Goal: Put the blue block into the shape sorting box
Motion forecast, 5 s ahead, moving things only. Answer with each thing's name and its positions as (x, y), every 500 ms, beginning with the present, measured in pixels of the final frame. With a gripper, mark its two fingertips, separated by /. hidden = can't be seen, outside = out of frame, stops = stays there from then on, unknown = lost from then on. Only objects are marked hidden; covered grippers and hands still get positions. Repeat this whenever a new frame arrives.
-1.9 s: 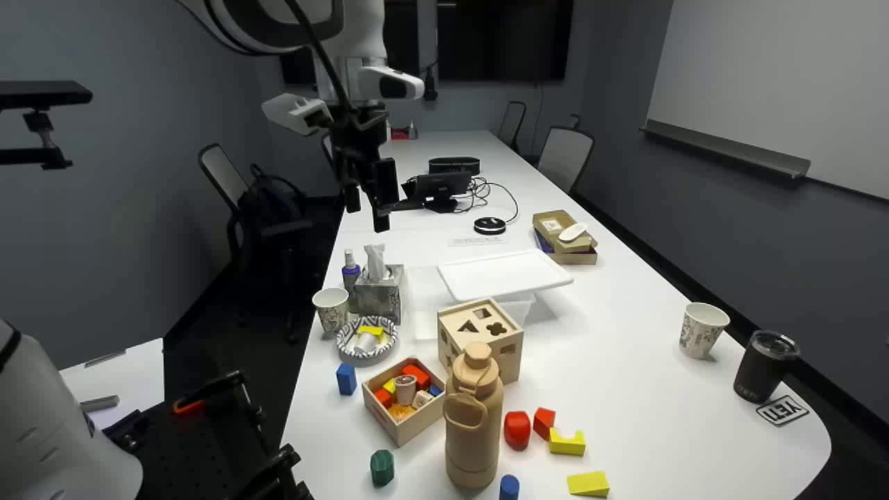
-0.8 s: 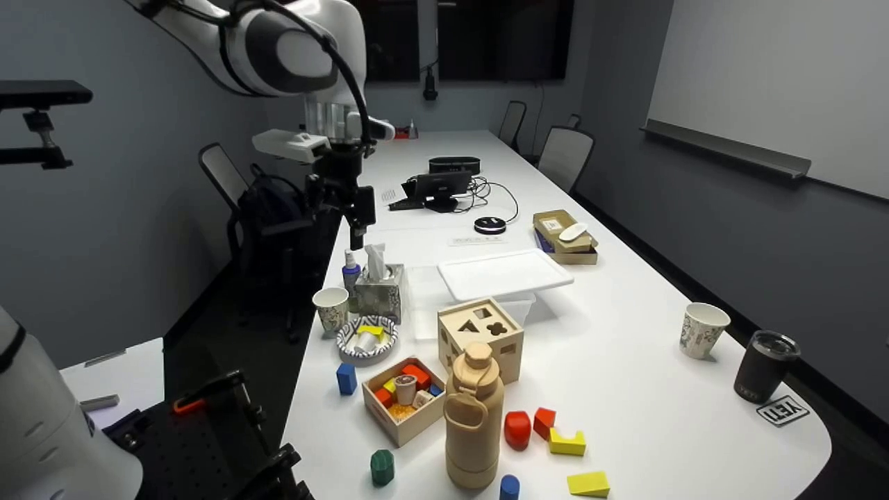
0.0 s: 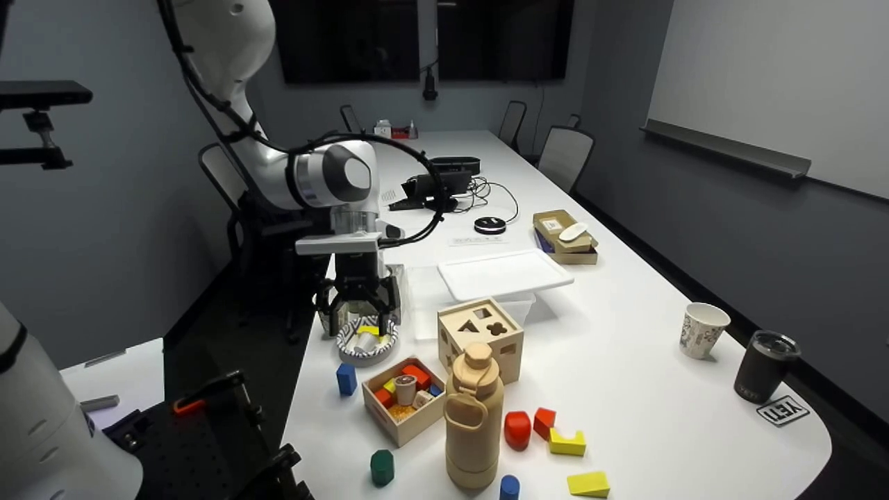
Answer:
gripper: (382, 334)/(337, 334) (381, 354)/(337, 358) (375, 353)/(333, 358) (373, 354)/(332, 359) (367, 357)/(328, 360) (360, 360)/(322, 358) (364, 362)/(327, 359) (367, 365)/(330, 361) (368, 369)/(331, 366) (361, 375)/(339, 373) (359, 379)/(346, 377)

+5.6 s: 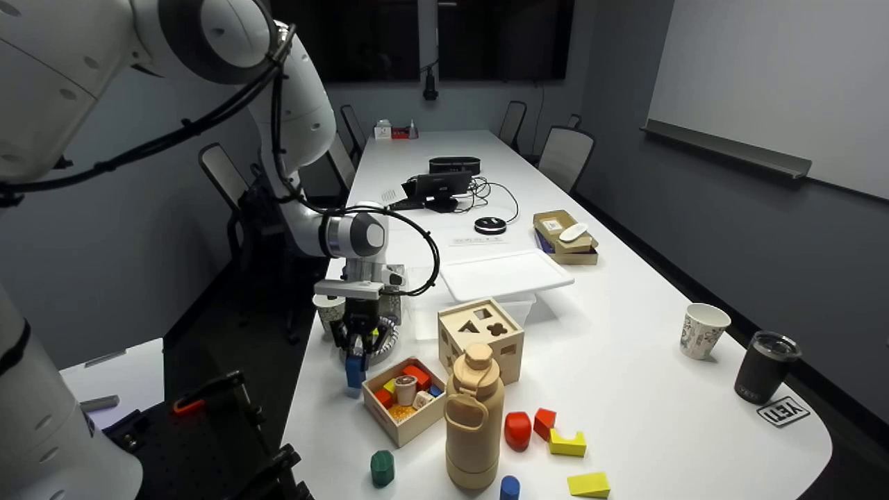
blue rectangular block: (354, 371) (380, 323) (415, 276) (450, 266) (468, 269) (471, 278) (473, 288) (474, 295) (476, 300) (479, 305) (482, 304)
gripper: (364, 370)/(351, 368) (387, 322)/(375, 320) (421, 272)/(408, 269) (466, 259)/(454, 256) (478, 272)/(467, 267) (476, 278)/(466, 273) (481, 289)/(471, 283) (480, 297)/(470, 291) (484, 304)/(475, 298) stops

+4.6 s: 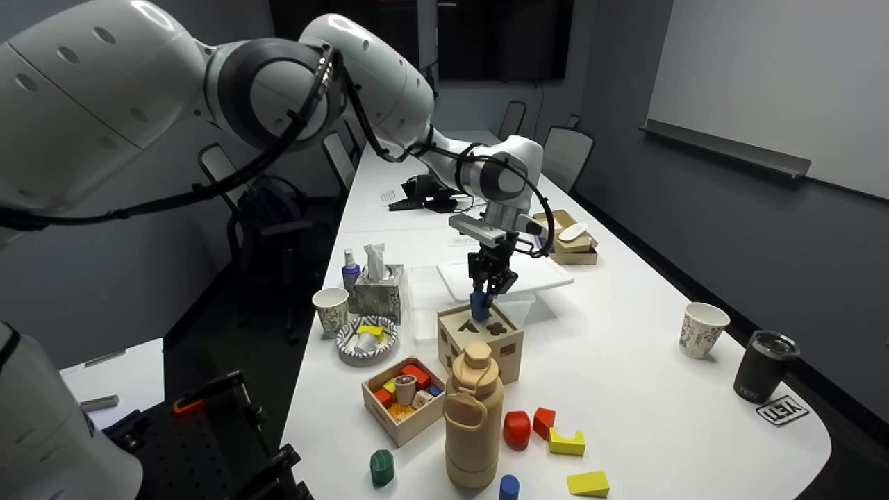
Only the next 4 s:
gripper: (486, 307)/(477, 301) (489, 305)/(480, 299) (489, 304)/(480, 298) (484, 312)/(475, 306) (485, 313)/(477, 306) (495, 313)/(473, 297) (497, 307)/(473, 290) (490, 279)/(464, 265) (467, 252)/(440, 241)

